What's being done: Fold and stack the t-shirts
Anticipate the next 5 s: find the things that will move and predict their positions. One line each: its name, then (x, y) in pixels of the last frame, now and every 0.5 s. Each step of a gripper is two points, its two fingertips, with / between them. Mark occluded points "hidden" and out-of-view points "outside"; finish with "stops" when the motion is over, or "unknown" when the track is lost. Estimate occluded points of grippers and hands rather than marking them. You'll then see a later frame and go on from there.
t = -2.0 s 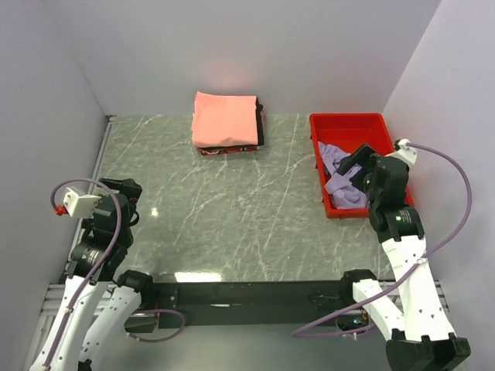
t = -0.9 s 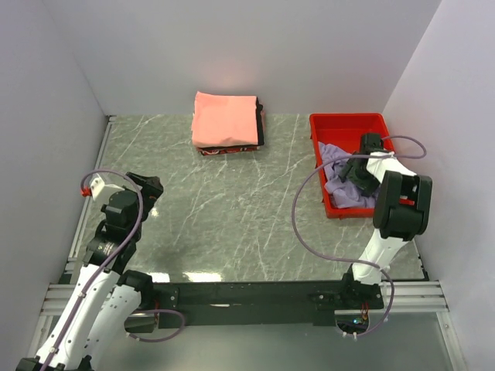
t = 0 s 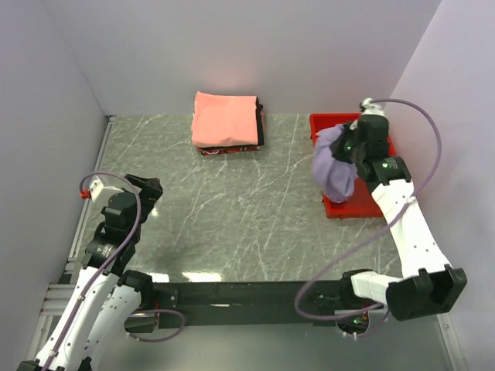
purple t-shirt: (335, 164) (278, 189) (251, 219) (248, 219) (247, 220) (247, 220) (246, 219) (240, 218) (232, 217) (227, 183) (229, 155)
robot's left gripper: (141, 200)/(157, 179) (141, 208)/(156, 186) (148, 211)/(163, 190) (176, 217)/(193, 201) (191, 214)/(206, 200) (207, 205)/(214, 198) (212, 204)/(212, 204) (198, 200)/(198, 200) (187, 200)/(187, 200) (163, 128)/(163, 128) (100, 97)/(100, 97)
robot's right gripper: (333, 146)/(334, 146) (272, 173)/(273, 173) (231, 199)/(248, 190) (255, 212)/(274, 204) (266, 241)/(284, 232) (267, 245)/(286, 235) (266, 247)/(285, 238) (261, 262)/(277, 254) (273, 250)/(273, 250) (290, 149)/(290, 149) (325, 115)/(325, 115)

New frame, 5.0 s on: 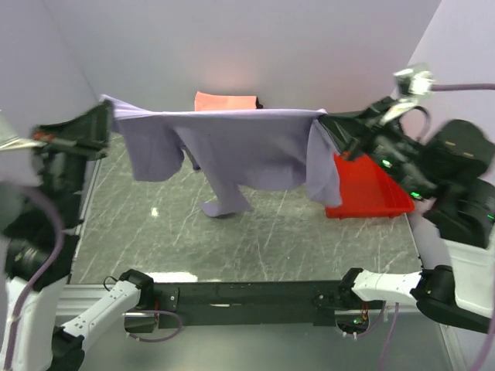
purple t-shirt: (230, 151) (214, 205) (232, 227) (240, 231) (240, 231) (240, 231) (231, 221) (230, 221) (230, 221) (232, 215) (235, 209)
robot's left gripper: (106, 98)/(106, 98) (60, 106)/(60, 106) (152, 121)/(174, 108) (153, 173)/(174, 157) (175, 196)/(196, 183) (171, 197)/(190, 182) (152, 186)/(169, 170) (145, 176)/(163, 159) (154, 224)/(171, 204) (154, 227)/(171, 206) (154, 220)/(171, 201)
robot's right gripper: (323, 113)/(323, 113) (345, 150)/(345, 150) (276, 155)/(284, 153) (272, 177)/(293, 176) (275, 201)/(295, 201) (273, 207)/(293, 206) (268, 211)/(287, 209) (267, 194)/(288, 192) (241, 249)/(260, 238) (243, 233)/(263, 230) (266, 209)/(286, 209)

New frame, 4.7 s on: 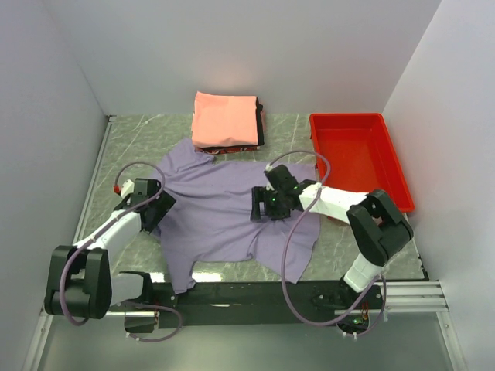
robot's left gripper: (155, 223)/(171, 204) (154, 212)/(172, 194) (151, 196)/(169, 178) (143, 217)/(159, 195) (143, 220)/(158, 198) (143, 221)/(159, 198) (153, 228)/(169, 207) (152, 213)/(168, 194) (144, 187)/(161, 169) (175, 248)/(193, 232) (186, 244)/(191, 239)
robot's right gripper: (252, 219)/(272, 218) (272, 208)/(292, 207) (246, 216)/(266, 205) (180, 263)/(189, 246) (188, 265)/(189, 262) (201, 251)/(201, 251) (232, 244)/(237, 239) (232, 235)/(249, 224) (247, 228)/(265, 221) (252, 230)/(270, 224) (258, 231)/(277, 226)

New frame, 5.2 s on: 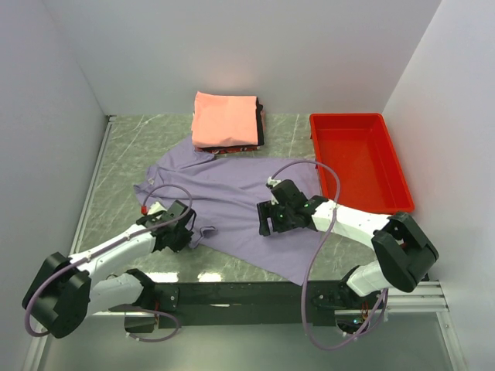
purple t-shirt: (233, 206) (231, 207) (231, 207) (231, 207) (231, 207) (231, 207) (231, 207) (230, 204) (229, 193) (220, 167) (193, 161)
robot's left gripper: (187, 241)/(187, 241) (167, 252)/(171, 247) (161, 265)/(175, 250) (172, 264)/(179, 257) (165, 248)/(165, 248) (150, 242)/(150, 242) (148, 242)/(148, 242) (151, 231)/(151, 231) (153, 201)/(153, 201) (123, 128)/(123, 128) (4, 83)/(4, 83)
robot's right gripper: (260, 232)/(278, 227) (265, 231)/(283, 227) (266, 230)/(284, 227) (267, 229)/(285, 226) (271, 228)/(290, 225) (274, 266)/(293, 260) (280, 283)/(298, 277) (296, 278)/(296, 278) (300, 226)/(300, 226) (330, 148)/(330, 148) (386, 137)/(386, 137)

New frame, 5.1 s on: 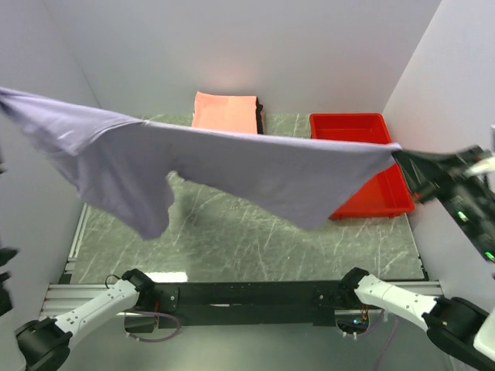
purple t-shirt: (189, 165) (211, 216) (222, 226) (227, 226) (226, 228) (226, 233) (226, 235) (225, 236) (224, 237) (224, 236) (223, 225)
robot's left gripper: outside (26, 65)/(26, 65) (159, 128)/(159, 128) (170, 134)/(170, 134) (164, 151)/(164, 151) (155, 179)/(155, 179) (147, 203)/(147, 203) (133, 232)/(144, 209) (141, 206)/(156, 184) (147, 202)/(163, 183) (149, 186)/(165, 169)
robot's right gripper: (392, 145)/(392, 145) (368, 144)/(368, 144) (306, 161)/(306, 161) (298, 157)/(298, 157) (303, 165)/(303, 165) (303, 173)/(303, 173) (309, 174)/(309, 174) (302, 203)/(319, 198) (278, 181)/(298, 180) (267, 190)/(286, 190) (268, 174)/(286, 176)

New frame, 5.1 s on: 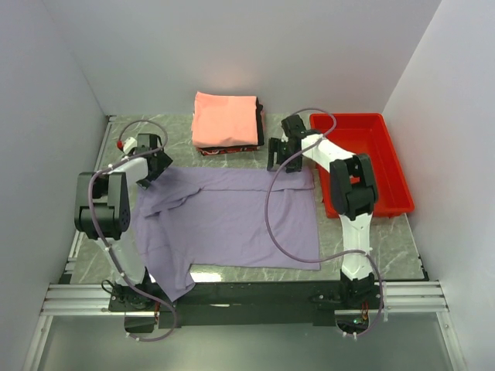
purple t-shirt: (222, 221) (222, 221) (222, 221) (222, 221) (222, 221) (222, 221) (222, 221) (222, 221) (221, 221) (217, 219) (209, 216)
robot's left gripper: (149, 183)/(166, 166) (157, 172)/(176, 156) (177, 202)/(186, 196) (180, 202)/(186, 199) (183, 200)/(183, 200) (186, 198)/(186, 198) (189, 212)/(191, 211) (178, 207)/(202, 196) (160, 182)/(179, 167) (147, 176)/(163, 159) (141, 176)/(157, 159)
robot's right gripper: (268, 169)/(286, 171) (276, 161)/(296, 162) (286, 187)/(306, 190) (289, 189)/(310, 192) (290, 189)/(310, 192) (290, 189)/(311, 192) (289, 189)/(310, 192) (289, 190)/(310, 193) (280, 168)/(301, 171) (274, 170)/(294, 174) (270, 168)/(290, 172)

